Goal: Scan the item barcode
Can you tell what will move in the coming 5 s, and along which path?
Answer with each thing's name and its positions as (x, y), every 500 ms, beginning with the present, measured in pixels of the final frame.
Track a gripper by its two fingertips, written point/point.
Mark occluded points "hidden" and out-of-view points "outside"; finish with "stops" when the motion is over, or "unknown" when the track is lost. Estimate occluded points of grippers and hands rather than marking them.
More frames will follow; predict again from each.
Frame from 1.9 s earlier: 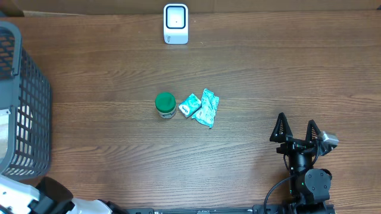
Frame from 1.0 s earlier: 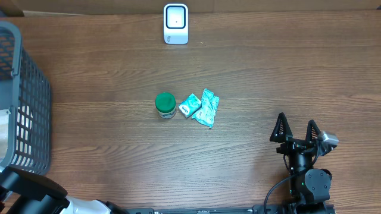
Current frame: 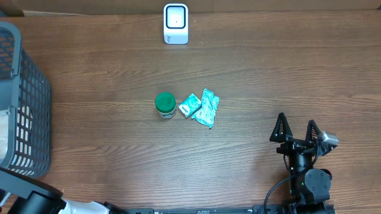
orange tissue pack: hidden hidden hidden hidden hidden (192, 80) (224, 103) (239, 114) stops
robot's left gripper: outside outside outside outside (129, 44)/(129, 44) (212, 88)/(213, 88) (223, 102)/(234, 103) (215, 108)/(237, 110) (134, 61)/(164, 56) outside/(3, 57) outside

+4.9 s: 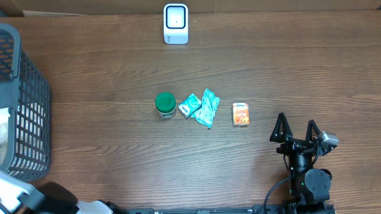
white plastic pouch: (11, 132) (11, 132) (11, 132) (11, 132) (11, 132) (11, 133) (5, 119) (5, 121) (6, 126) stops
robot's left gripper: outside outside outside/(13, 122) (6, 141)/(22, 126) (21, 135)/(27, 128) (23, 134)/(26, 131) (1, 124)/(4, 121) outside outside outside/(2, 117) outside/(16, 121)

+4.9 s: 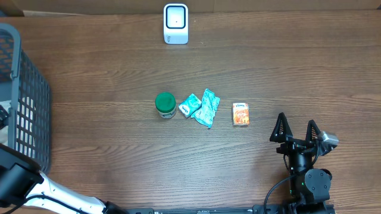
white plastic pouch: (6, 126) (6, 126) (6, 126) (6, 126) (3, 117) (2, 89) (3, 63) (58, 74) (116, 87) (134, 109) (140, 118)
robot's left gripper: outside/(11, 120) outside/(20, 123) (4, 137)/(24, 127) (13, 133)/(16, 131) (9, 127)/(10, 127) outside outside (83, 49)/(83, 49) (126, 82)/(126, 82) (138, 109)/(138, 109) (130, 120)/(153, 107)

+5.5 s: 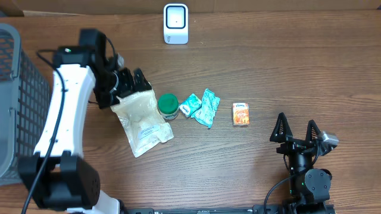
robot's left gripper: (122, 101)/(148, 88) (80, 73)/(116, 67) (5, 102)/(39, 77) stops
robot's right gripper: (282, 116)/(309, 121) (282, 116)/(309, 121) (282, 116)/(309, 121) (282, 116)/(309, 121) (282, 116)/(309, 121) (282, 116)/(309, 121) (262, 123)/(287, 121) (253, 127)/(278, 123) (242, 126)/(264, 123) (241, 122)/(265, 124) (242, 109)/(266, 112)

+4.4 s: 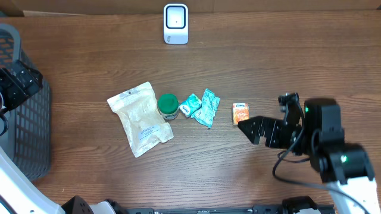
orange tissue pack: (240, 114) (240, 114) (240, 114) (240, 114) (240, 114) (240, 114) hidden hidden (237, 105) stops
robot's right gripper: (241, 127)/(264, 128) (241, 110)/(266, 113) (242, 102)/(259, 107) (230, 110)/(233, 110) (228, 116)/(231, 117) (225, 119)/(225, 119) (234, 127)/(234, 127) (258, 114)/(258, 114) (240, 98)/(244, 100) (244, 103)/(252, 106) (243, 110)/(249, 112)

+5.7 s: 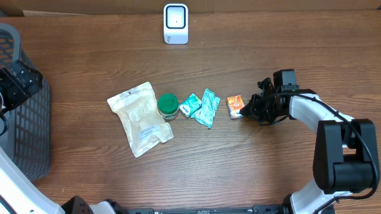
orange tissue pack: (236, 107) (231, 101) (225, 91) (226, 85) (212, 96) (216, 46) (208, 3) hidden hidden hidden hidden
robot's right gripper: (241, 114)/(241, 114) (237, 109)/(237, 109) (232, 100)/(232, 101) (233, 96)/(233, 96) (219, 104)/(219, 104) (225, 64)/(226, 64) (216, 14)/(217, 14) (196, 4)/(196, 4) (188, 15)/(188, 15) (187, 17)/(187, 17) (193, 17)/(193, 17)

